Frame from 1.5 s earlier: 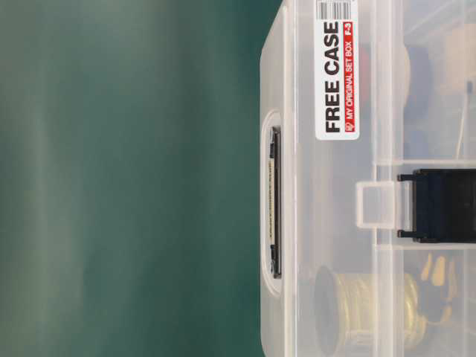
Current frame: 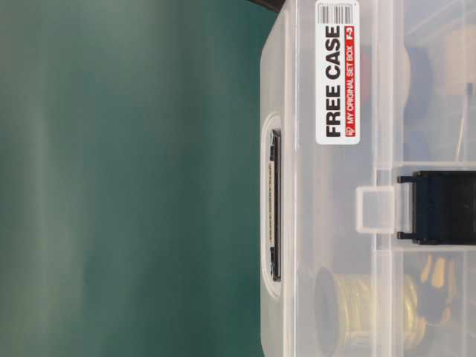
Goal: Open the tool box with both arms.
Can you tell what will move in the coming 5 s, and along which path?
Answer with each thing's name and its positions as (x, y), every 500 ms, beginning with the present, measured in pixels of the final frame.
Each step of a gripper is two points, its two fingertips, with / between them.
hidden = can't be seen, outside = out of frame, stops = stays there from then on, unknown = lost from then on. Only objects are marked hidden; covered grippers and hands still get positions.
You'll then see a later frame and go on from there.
translucent plastic tool box lid: (321, 193) (321, 191) (305, 188) (285, 186) (260, 191) (236, 196) (230, 196) (236, 196) (242, 195) (251, 195) (259, 196)
right gripper: (286, 15)/(171, 0) (285, 13)/(170, 0) (267, 12)/(149, 0) (244, 10)/(123, 0) (224, 19)/(97, 0) (203, 27)/(72, 0) (193, 37)/(55, 0) (198, 48)/(54, 2) (205, 53)/(60, 8) (217, 36)/(106, 4) (240, 0)/(208, 7)
left gripper: outside outside outside outside outside outside outside (199, 343)/(62, 356) (213, 333)/(73, 356) (221, 335)/(82, 356) outside

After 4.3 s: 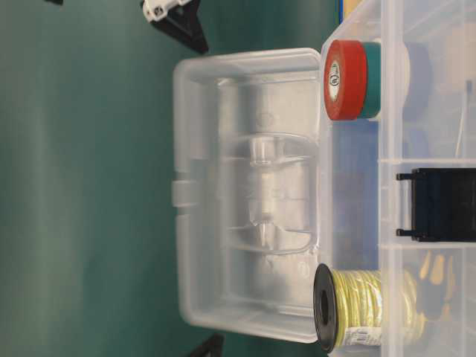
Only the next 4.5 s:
translucent plastic tool box lid: (248, 195) (258, 196) stops
right gripper: (206, 52)/(61, 4) (238, 6)/(190, 5) (236, 0)/(214, 12) (231, 0)/(220, 17) outside outside outside outside outside outside

